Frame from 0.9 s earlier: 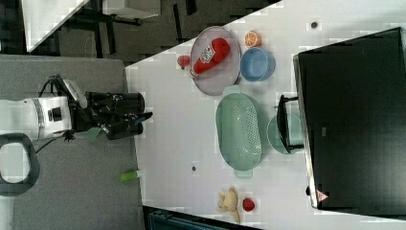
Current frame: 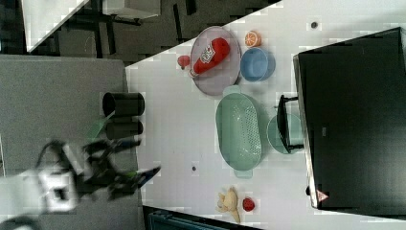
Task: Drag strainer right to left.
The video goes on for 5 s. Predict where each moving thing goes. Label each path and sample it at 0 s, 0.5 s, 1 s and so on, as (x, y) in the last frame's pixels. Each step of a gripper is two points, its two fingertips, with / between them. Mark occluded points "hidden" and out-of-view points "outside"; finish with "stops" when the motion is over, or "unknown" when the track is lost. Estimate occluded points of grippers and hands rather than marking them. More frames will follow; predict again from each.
green oval strainer: (239, 132) (239, 132) (237, 132) (236, 133) (231, 133) (223, 134) (212, 135) (198, 137) (185, 137) (176, 137) (168, 138)
black robot gripper: (140, 143)/(160, 168) (214, 133)/(222, 160) (235, 130)/(240, 156) (237, 129)/(241, 154) (233, 129)/(236, 153) (224, 129)/(226, 153) (212, 131)/(213, 154) (198, 133)/(199, 155) (187, 132)/(188, 152) (179, 133)/(180, 153) (171, 136)/(173, 156)

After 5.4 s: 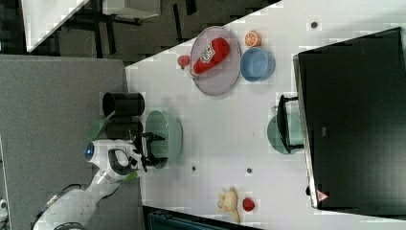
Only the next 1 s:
black robot gripper: (166, 139)/(167, 158) (147, 125)/(154, 150) (129, 111)/(140, 142)

